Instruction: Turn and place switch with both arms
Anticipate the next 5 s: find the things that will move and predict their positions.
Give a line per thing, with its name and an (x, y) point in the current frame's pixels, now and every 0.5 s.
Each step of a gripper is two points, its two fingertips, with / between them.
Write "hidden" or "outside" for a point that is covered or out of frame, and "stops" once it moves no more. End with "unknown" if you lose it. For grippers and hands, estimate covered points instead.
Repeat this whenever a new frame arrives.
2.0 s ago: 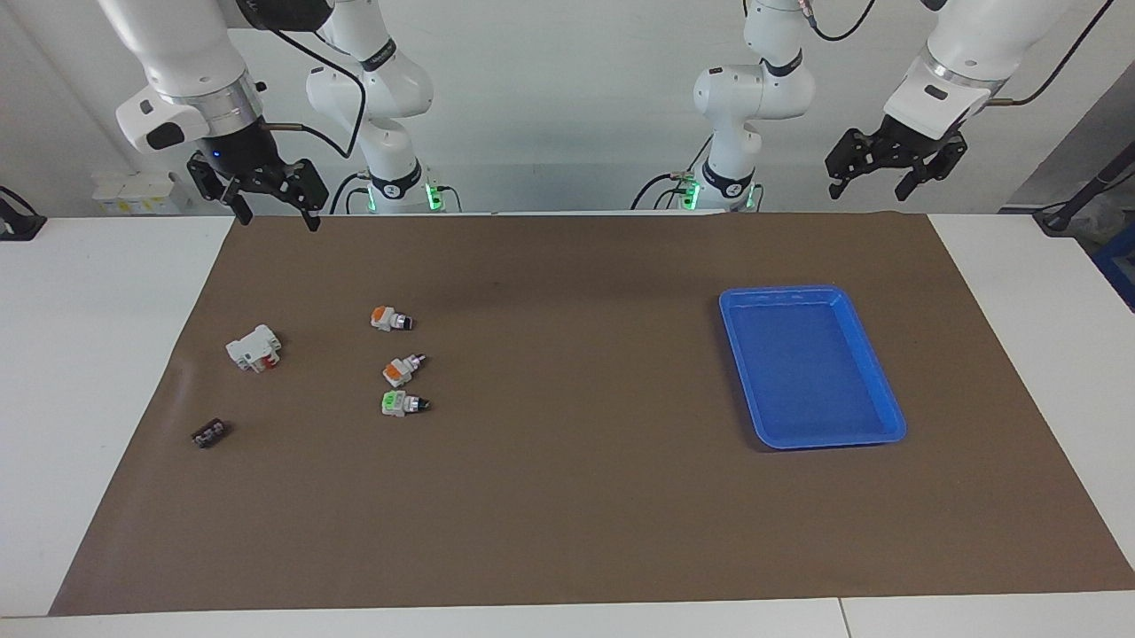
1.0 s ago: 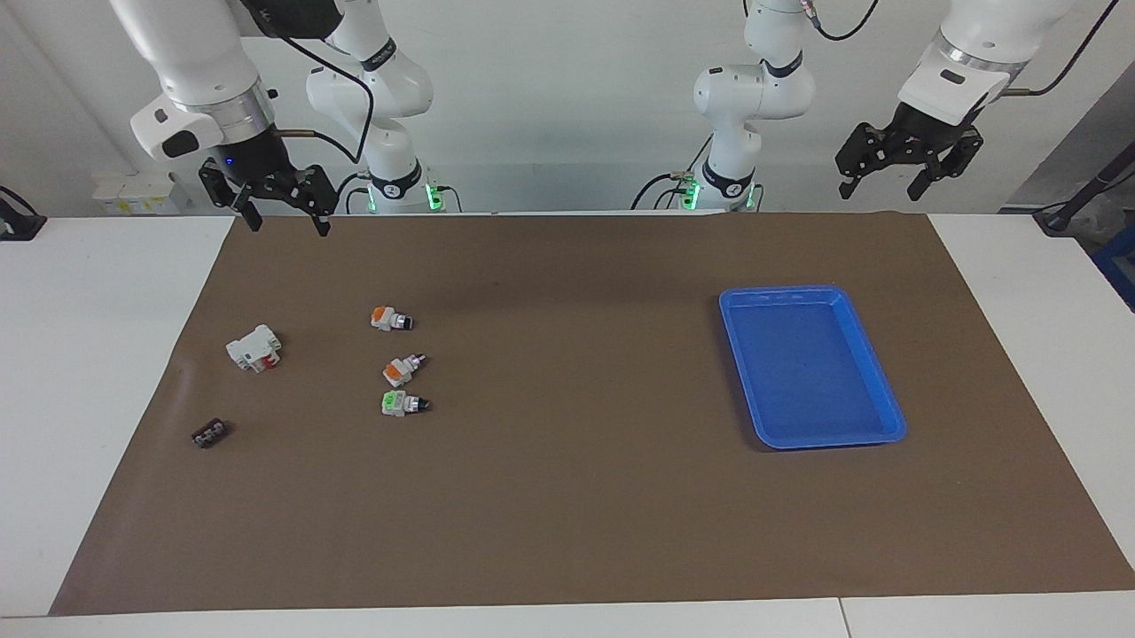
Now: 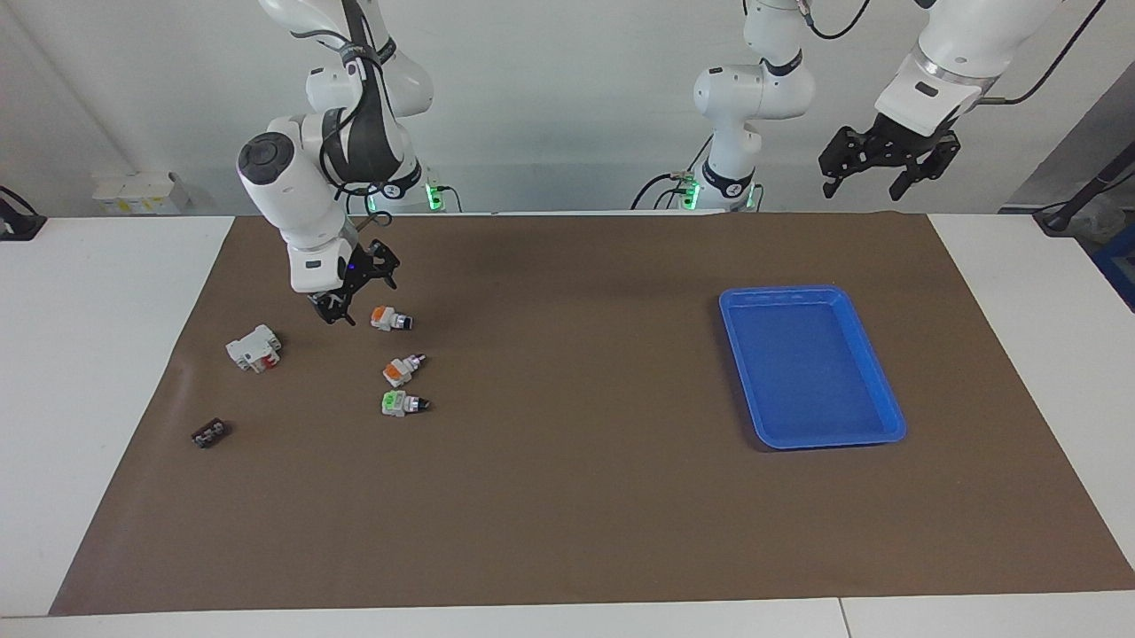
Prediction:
grey and orange switch with black knob: (390, 319) (390, 319) (392, 319) (408, 308) (459, 286) (534, 261) (596, 227) (640, 209) (650, 207) stops
robot's left gripper: (827, 195)/(888, 197) (832, 197)/(893, 199) (836, 199)/(897, 201) (837, 199)/(898, 201) (832, 198)/(893, 200) (802, 197)/(857, 208) (747, 200)/(787, 221) (710, 189)/(736, 209) (679, 196)/(700, 208) (664, 201)/(680, 209) (670, 205)/(673, 207)
robot's right gripper: (352, 320)/(389, 286) (370, 332)/(393, 297) (376, 335)/(395, 306) (387, 319)/(398, 301) (447, 301)/(455, 280) (527, 282)/(532, 259) (588, 253)/(593, 230) (633, 237)/(638, 215) (643, 235)/(648, 214) stops

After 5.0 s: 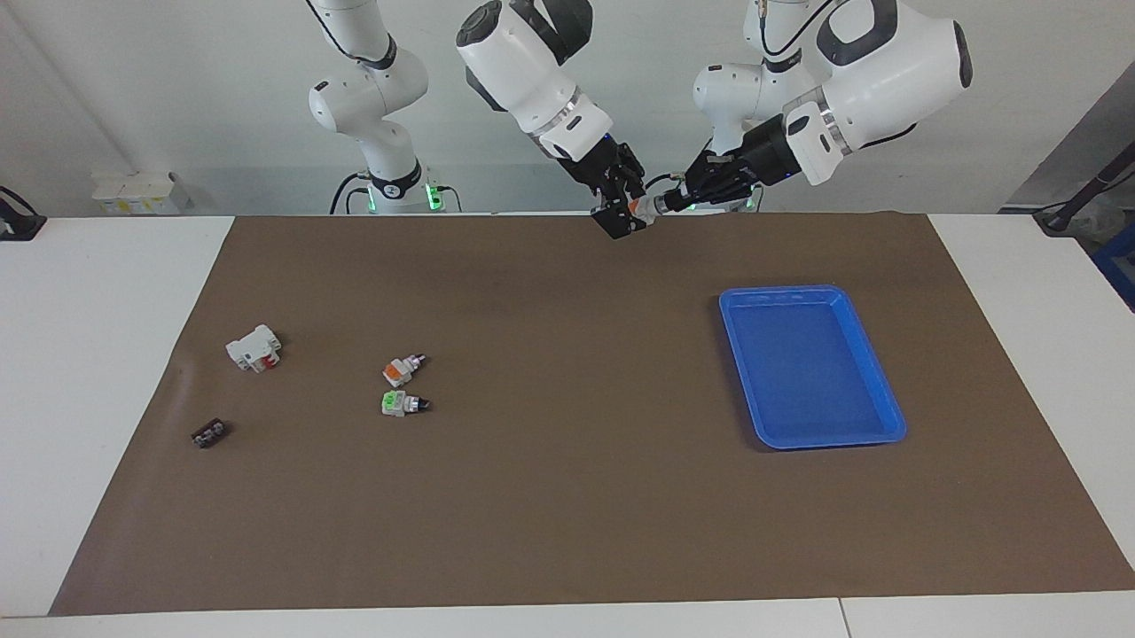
grey and orange switch with black knob: (653, 206) (654, 206) (656, 206) (656, 206) (656, 203) (657, 202) (658, 204) (662, 207) (690, 230) (729, 271) (744, 303)
robot's left gripper: (670, 205)/(673, 206) (672, 204)/(675, 204) (678, 204)/(679, 202) (677, 204)/(677, 200) (678, 200)/(676, 195) (679, 197)/(678, 192) (680, 197)/(678, 192) (684, 200)/(681, 194) (713, 217)/(709, 212) (745, 263)/(743, 258) (753, 296)/(753, 293)
robot's right gripper: (645, 234)/(650, 213) (647, 232)/(652, 211) (649, 229)/(654, 208) (648, 229)/(653, 208) (649, 228)/(654, 207) (651, 226)/(656, 205) (653, 227)/(657, 208) (652, 230)/(657, 208) (621, 253)/(637, 209) (529, 295)/(563, 252) (412, 323)/(473, 297)

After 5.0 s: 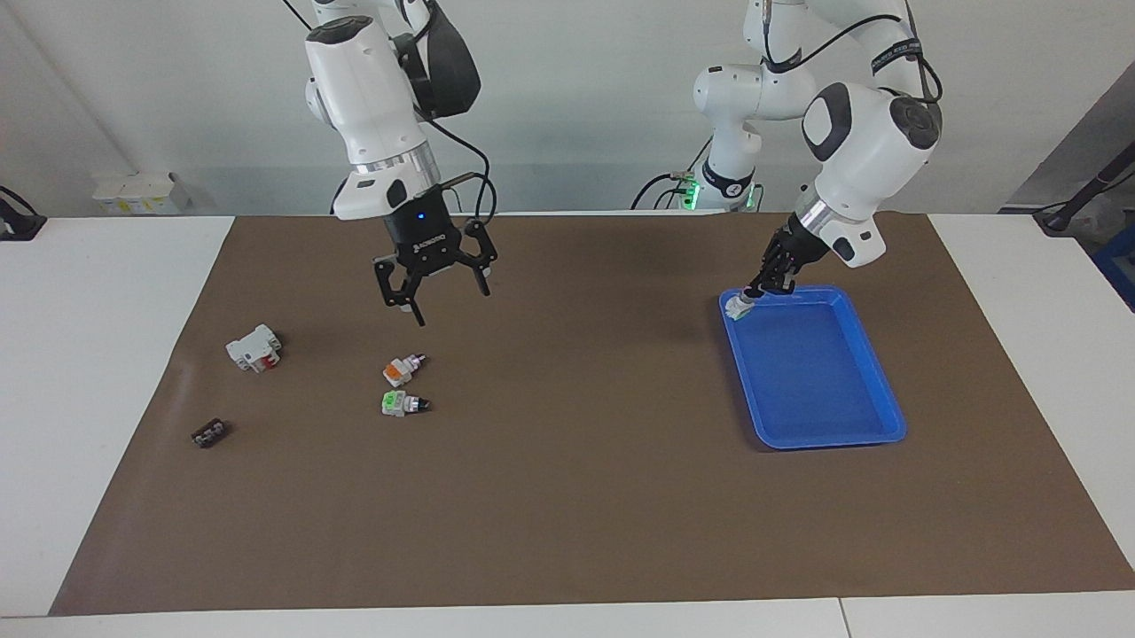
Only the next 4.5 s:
robot's left gripper: (751, 295)/(752, 291) (771, 304)/(772, 301) (767, 302)/(769, 300) (770, 300)/(782, 291) (790, 270)/(814, 271) (809, 240)/(867, 249) (827, 231)/(893, 241) (829, 218)/(897, 227) (821, 197)/(886, 206) (822, 180)/(885, 185)
robot's right gripper: (422, 323)/(481, 296) (298, 302)/(367, 288) (220, 248)/(287, 245) (207, 222)/(271, 223) (225, 212)/(290, 220) stops

